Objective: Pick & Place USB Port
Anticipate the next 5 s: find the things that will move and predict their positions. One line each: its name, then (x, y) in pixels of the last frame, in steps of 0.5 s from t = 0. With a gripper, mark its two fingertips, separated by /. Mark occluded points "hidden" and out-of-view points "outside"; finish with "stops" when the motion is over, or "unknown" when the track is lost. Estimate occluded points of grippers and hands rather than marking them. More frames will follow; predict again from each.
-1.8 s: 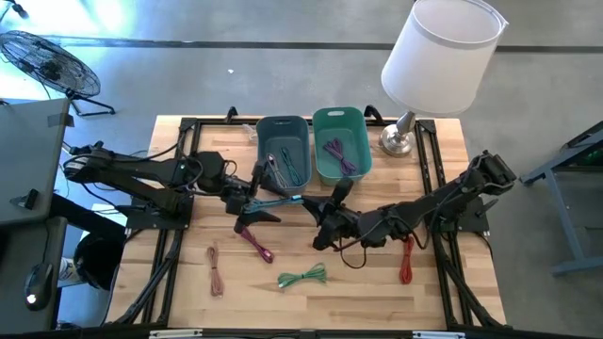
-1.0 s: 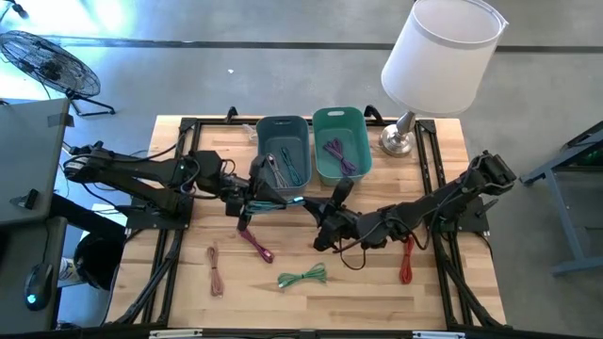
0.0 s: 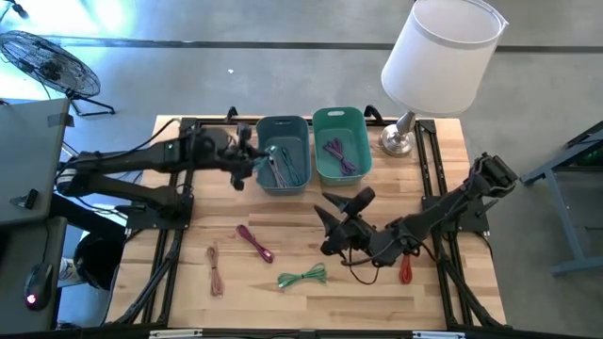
light blue cable bundle: (261, 158) (267, 146) (283, 161) (291, 167) stops
robot's left gripper: (269, 154)/(268, 156) (270, 141)/(269, 144) (274, 127)/(271, 146) (273, 133)/(270, 153) (221, 154)/(218, 178) (226, 176)/(220, 198) (226, 178)/(220, 199) (226, 175)/(221, 196) stops
robot's right gripper: (315, 206)/(323, 194) (319, 205)/(327, 193) (320, 204)/(327, 193) (327, 202)/(335, 192) (335, 211)/(344, 201) (364, 237)/(374, 223) (394, 194)/(404, 178) (398, 177)/(405, 162) (397, 225)/(402, 214) (411, 254)/(420, 249) (407, 259)/(419, 256)

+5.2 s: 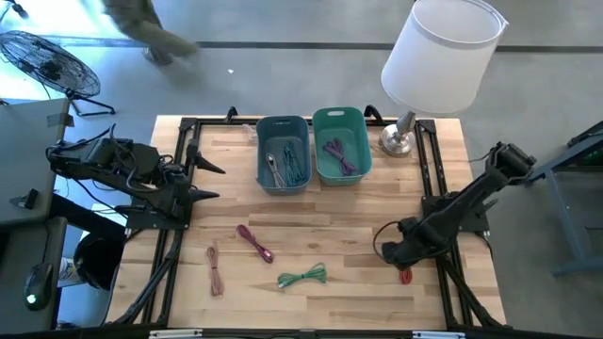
red cable bundle: (407, 260) (407, 260) (407, 261) (400, 255) (366, 220) (339, 174) (330, 145) (322, 154) hidden (321, 156) (321, 156)
robot's left gripper: (226, 173)/(220, 194) (227, 177)/(221, 197) (229, 178)/(222, 198) (229, 179)/(223, 199) (231, 182)/(224, 203) (231, 179)/(225, 200) (230, 181)/(224, 201) (234, 181)/(228, 200) (227, 180)/(221, 199) (237, 202)/(225, 217) (243, 220)/(230, 234)
robot's right gripper: (405, 257)/(417, 255) (404, 262)/(416, 260) (403, 261)/(410, 258) (402, 254)/(403, 253) (360, 223)/(360, 223) (337, 168)/(338, 167) (343, 140)/(345, 138) (329, 141)/(338, 132) (298, 197)/(298, 182) (307, 235)/(304, 219) (315, 246)/(311, 230)

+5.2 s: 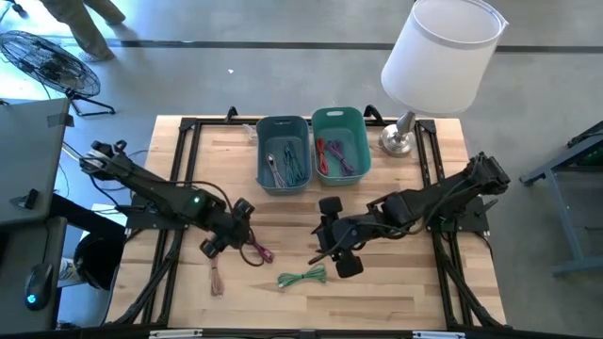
magenta cable bundle: (255, 244) (255, 244) (255, 244) (255, 244) (255, 244) (255, 244) (255, 244) hidden (261, 200) (259, 153) (259, 110)
robot's left gripper: (246, 226)/(234, 241) (256, 232)/(245, 247) (256, 229)/(244, 243) (257, 231)/(246, 244) (260, 230)/(248, 243) (262, 232)/(250, 245) (260, 234)/(249, 246) (253, 238)/(253, 239) (263, 215)/(262, 216) (231, 119)/(232, 120) (264, 105)/(265, 107)
robot's right gripper: (317, 250)/(313, 235) (322, 257)/(317, 242) (329, 270)/(323, 255) (328, 270)/(323, 254) (331, 275)/(326, 260) (331, 276)/(326, 260) (331, 276)/(326, 260) (331, 276)/(325, 260) (332, 270)/(328, 255) stops

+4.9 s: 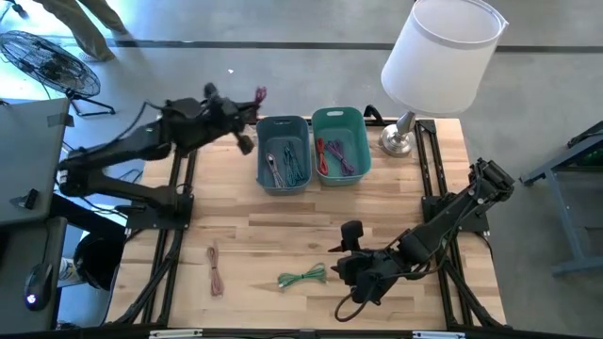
magenta cable bundle: (256, 106) (268, 126) (273, 147) (276, 153) (285, 166) stops
robot's left gripper: (257, 102)/(258, 104) (272, 127)/(273, 128) (274, 145)/(276, 147) (275, 144)/(278, 149) (273, 139)/(279, 149) (284, 157)/(281, 175) (276, 200)/(264, 217) (255, 218)/(242, 236) (259, 209)/(251, 228) (256, 219)/(248, 237) (248, 237)/(238, 254)
robot's right gripper: (332, 267)/(330, 252) (334, 268)/(332, 253) (333, 262)/(331, 247) (331, 263)/(330, 248) (332, 265)/(330, 251) (337, 280)/(334, 265) (323, 282)/(319, 269) (322, 283)/(319, 271) (318, 284)/(315, 272) (318, 283)/(316, 272) (321, 280)/(319, 268)

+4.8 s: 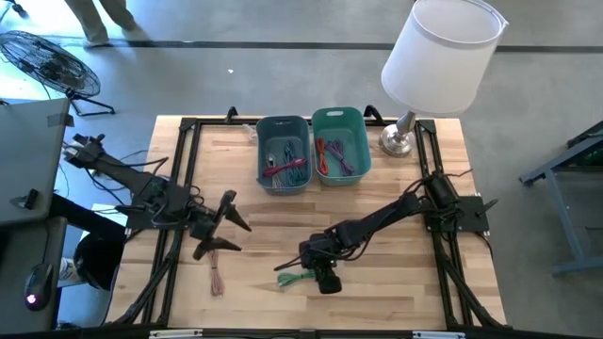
green cable bundle: (302, 276) (302, 276) (300, 277) (300, 273) (316, 203) (325, 149) (333, 155) (338, 160) stops
robot's left gripper: (251, 231)/(242, 249) (247, 240)/(236, 257) (251, 243)/(241, 260) (253, 246)/(242, 262) (260, 207)/(259, 226) (243, 169)/(252, 185) (243, 172)/(251, 188) (247, 184)/(250, 201) (213, 219)/(202, 234) (210, 250)/(196, 259) (215, 261)/(200, 269)
robot's right gripper: (320, 281)/(318, 270) (321, 280)/(320, 268) (318, 275)/(318, 267) (316, 265)/(316, 264) (329, 209)/(330, 209) (338, 159)/(338, 158) (346, 154)/(348, 152) (337, 157)/(346, 149) (330, 172)/(338, 161) (324, 189)/(330, 178) (324, 195)/(330, 183)

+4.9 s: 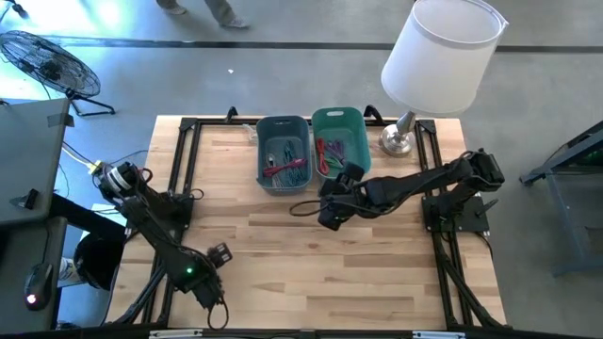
pale pink cable bundle: (215, 270) (215, 270) (215, 270) (215, 270) (228, 273) (239, 275) (248, 278) (267, 263) (277, 261) (284, 259) (285, 259)
robot's left gripper: (214, 261)/(199, 269) (217, 264)/(202, 272) (216, 265)/(201, 272) (216, 266)/(205, 271) (217, 268)/(217, 269) (250, 263)/(250, 263) (248, 280)/(248, 280) (271, 257)/(271, 257) (281, 253)/(281, 253) (289, 254)/(289, 254) (290, 255)/(290, 255)
robot's right gripper: (324, 194)/(330, 183) (323, 197)/(329, 185) (322, 198)/(328, 187) (320, 200)/(326, 188) (318, 202)/(324, 189) (317, 229)/(321, 215) (320, 262)/(320, 248) (313, 286)/(311, 273) (297, 276)/(295, 263) (292, 275)/(290, 261) (287, 276)/(285, 260)

